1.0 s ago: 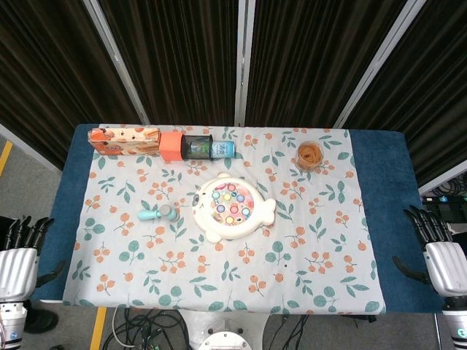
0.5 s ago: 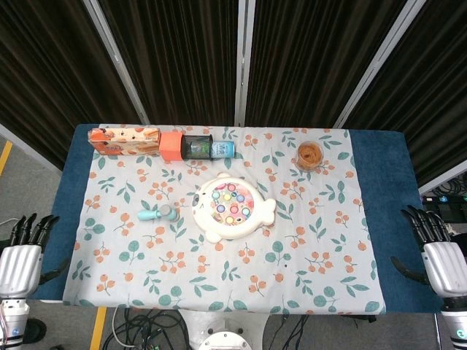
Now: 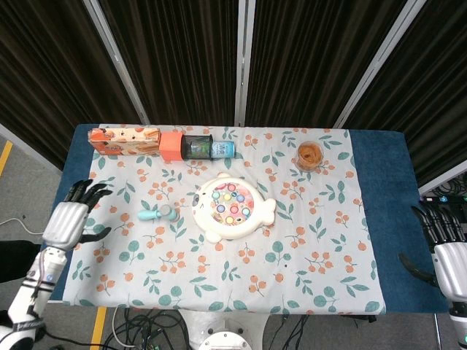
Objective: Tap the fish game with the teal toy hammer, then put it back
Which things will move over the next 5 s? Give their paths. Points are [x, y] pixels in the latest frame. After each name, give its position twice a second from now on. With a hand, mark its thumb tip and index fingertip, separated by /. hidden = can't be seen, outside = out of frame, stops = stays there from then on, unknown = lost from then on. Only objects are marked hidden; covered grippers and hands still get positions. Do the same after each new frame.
teal toy hammer: [159, 214] [159, 214] [159, 214] [159, 214] [159, 214] [159, 214] [159, 211] [162, 202] [182, 202] [204, 195] [212, 191]
left robot hand: [111, 228]/[112, 192] [147, 220]/[150, 194] [159, 224]/[161, 202] [164, 221]/[164, 203] [165, 220]/[165, 203] [165, 219]/[165, 203] [165, 217]/[166, 201] [166, 208]/[168, 193] [184, 208]/[191, 191] [204, 201]/[214, 184] [210, 195]/[221, 179]
right robot hand: [401, 254]/[412, 207] [398, 254]/[408, 206] [396, 254]/[405, 207] [395, 254]/[404, 207] [394, 254]/[402, 206] [394, 254]/[402, 206] [395, 254]/[403, 206] [396, 256]/[405, 208] [400, 258]/[410, 211] [402, 260]/[413, 212] [404, 258]/[414, 211]

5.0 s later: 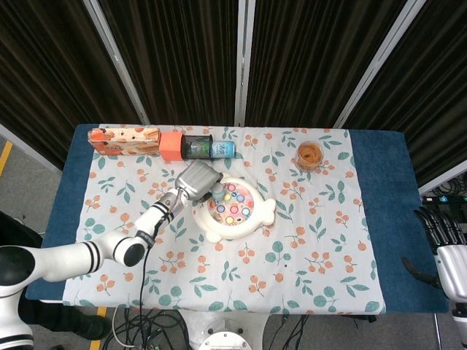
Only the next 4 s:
teal toy hammer: [212, 191] [212, 188] [212, 190] [212, 190] [193, 186] [168, 196] [161, 209] stops
left robot hand: [210, 195]/[221, 179] [209, 192]/[221, 176] [209, 195]/[220, 179] [209, 195]/[221, 179] [194, 192]/[200, 174] [171, 202]/[176, 185] [163, 215]/[169, 198] [162, 218]/[169, 196] [144, 205]/[150, 168]

